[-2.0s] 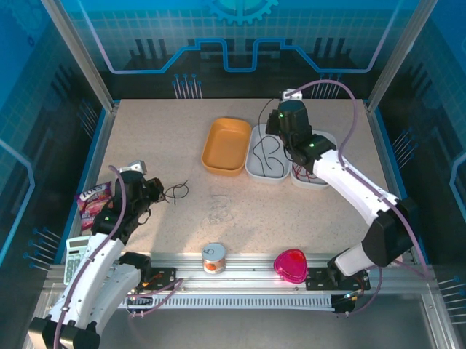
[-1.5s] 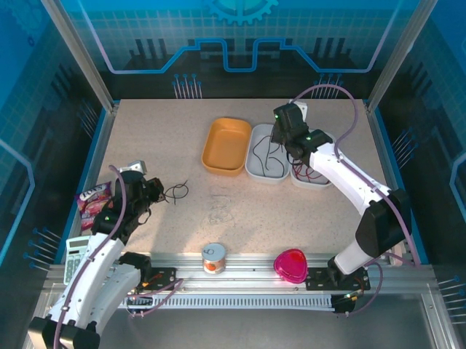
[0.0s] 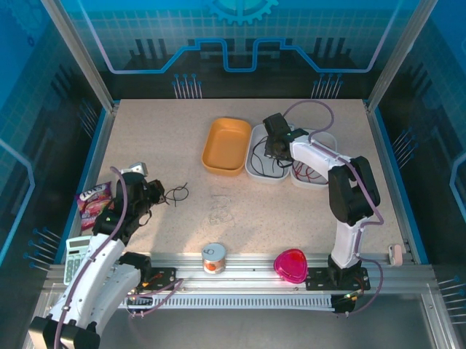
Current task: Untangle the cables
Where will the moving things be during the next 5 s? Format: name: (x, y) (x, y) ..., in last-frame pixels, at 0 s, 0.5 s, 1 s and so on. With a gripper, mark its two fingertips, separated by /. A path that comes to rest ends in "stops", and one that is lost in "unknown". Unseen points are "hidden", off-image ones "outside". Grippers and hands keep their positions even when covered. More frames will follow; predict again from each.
black cable: (173, 195) (173, 195) (173, 195) (175, 193) (177, 190) (179, 183) (181, 176) (189, 169) (214, 157) (240, 153) (260, 157)
robot's left gripper: (158, 185)/(159, 185) (158, 185)/(159, 185) (158, 186)/(159, 186) (158, 185)/(159, 185) (162, 179)/(163, 179) (169, 167)/(170, 167) (176, 165)/(176, 165) (174, 170)/(180, 165) (153, 179)/(170, 165) (147, 182)/(166, 168) (155, 184)/(175, 173)
robot's right gripper: (276, 152)/(278, 152) (276, 158)/(277, 158) (270, 159)/(279, 161) (270, 148)/(287, 151) (233, 173)/(251, 164) (193, 210)/(207, 186) (184, 189)/(194, 174) (194, 182)/(195, 181) (214, 171)/(215, 170) (248, 148)/(249, 147) (262, 152)/(263, 152)

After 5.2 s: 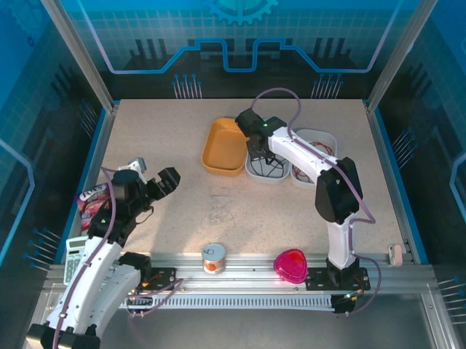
robot's left gripper: (156, 184)/(175, 173) (156, 185)/(176, 173) (156, 185)/(176, 173) (156, 185)/(176, 173) (157, 185)/(177, 173) (169, 187)/(188, 176) (189, 196)/(206, 191) (202, 205)/(208, 204) (207, 202)/(209, 201) (209, 201)/(209, 201) (198, 197)/(198, 197)
robot's right gripper: (265, 152)/(266, 152) (265, 154)/(271, 153) (260, 154)/(272, 152) (269, 146)/(272, 145) (278, 147)/(279, 147) (273, 146)/(281, 145) (264, 148)/(288, 147) (241, 183)/(265, 178) (225, 198)/(237, 194) (220, 203)/(228, 201) (230, 191)/(231, 191)

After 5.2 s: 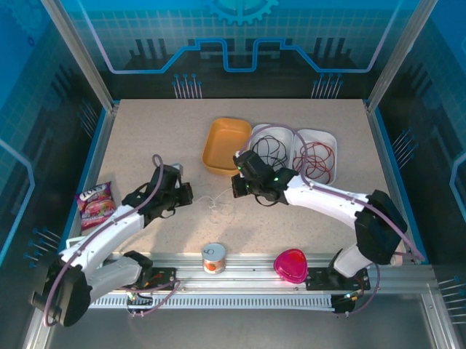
thin white cable: (224, 199) (235, 188) (273, 183) (291, 183) (267, 163) (234, 137) (229, 144) (229, 150) stops
thin white cable: (210, 206) (202, 197) (194, 190) (182, 192) stops
thin white cable: (221, 212) (215, 202) (220, 193) (198, 194) (192, 194) stops
robot's left gripper: (189, 193)/(189, 193) (172, 187)/(172, 187) (160, 188)/(161, 188) (153, 188)/(153, 187) (160, 176)/(160, 176) (166, 177)/(166, 177) stops
robot's right gripper: (236, 183)/(237, 182) (260, 173)/(261, 173) (304, 165)/(305, 165) (312, 167)/(312, 167) (285, 145)/(285, 145) (240, 106)/(240, 106) (223, 120)/(224, 120) (224, 137)/(229, 135) (225, 150)/(233, 147) (210, 171)/(218, 167) (198, 191)/(205, 184)

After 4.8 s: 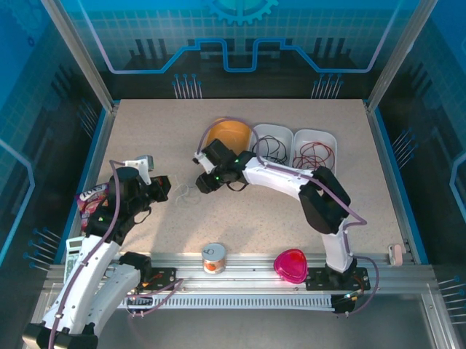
thin white cable: (180, 190) (180, 190) (180, 190) (174, 188) (163, 179) (156, 170) (131, 147) (128, 129) (164, 115) (189, 118) (210, 124)
thin white cable: (191, 194) (191, 194) (191, 194) (197, 196) (214, 202) (223, 202) (229, 202) (233, 202) (241, 202) (244, 201) (246, 201)
robot's left gripper: (168, 179)/(168, 179) (167, 179)/(168, 179) (167, 179)/(168, 179) (159, 181)/(160, 181) (132, 166)/(132, 166) (124, 153)/(124, 153) (99, 131)/(99, 131) (96, 109)/(96, 108) (150, 93)/(151, 93) (189, 92)/(189, 92) (210, 93)/(210, 93)
robot's right gripper: (201, 186)/(209, 180) (193, 189)/(201, 181) (191, 193)/(200, 184) (203, 191)/(204, 191) (223, 202)/(226, 199) (228, 205)/(235, 201) (236, 205)/(243, 202) (241, 205)/(248, 202) (250, 205)/(255, 203) (256, 201)/(256, 201) (257, 201)/(257, 201)

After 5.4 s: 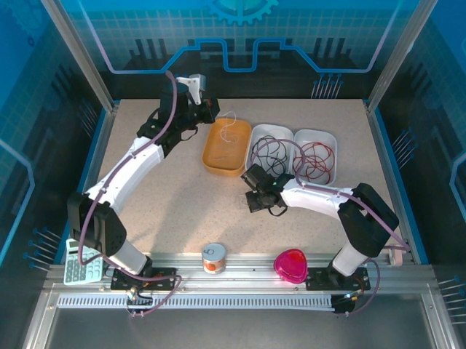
thin white cable: (227, 129) (229, 135) (230, 144) (228, 147) (227, 148) stops
thin white cable: (247, 201) (247, 200) (248, 199) (247, 198) (246, 197) (245, 195) (238, 186) (222, 165) (211, 143) (221, 147) (227, 150)
robot's left gripper: (218, 103)/(218, 103) (221, 110)/(221, 110) (224, 124)/(226, 124) (216, 128)/(231, 128) (184, 136)/(210, 135) (150, 167)/(176, 161) (152, 184)/(175, 177) (153, 183)/(175, 176) (155, 185)/(176, 177) stops
robot's right gripper: (257, 201)/(257, 201) (257, 200)/(257, 200) (257, 199)/(257, 199) (257, 198)/(257, 197) (257, 196)/(257, 196) (257, 196)/(257, 196) (251, 187)/(251, 187) (235, 164)/(235, 164) (223, 140)/(223, 140) (228, 136)/(228, 136) (229, 139)/(239, 136)

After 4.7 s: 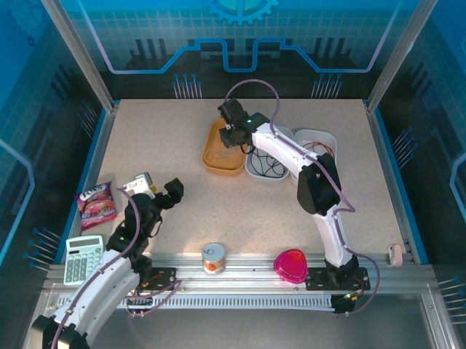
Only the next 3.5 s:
robot's left gripper: (155, 187)/(176, 179) (155, 188)/(176, 180) (151, 186)/(174, 180) (140, 181)/(167, 176) (139, 179)/(164, 175) (150, 171)/(175, 172) (159, 166)/(182, 168) (155, 160)/(178, 162)
robot's right gripper: (228, 139)/(233, 137) (234, 145)/(245, 142) (262, 156)/(289, 151) (318, 172)/(346, 178) (323, 174)/(351, 179) (322, 171)/(349, 176) (315, 169)/(342, 171) (303, 164)/(327, 161)

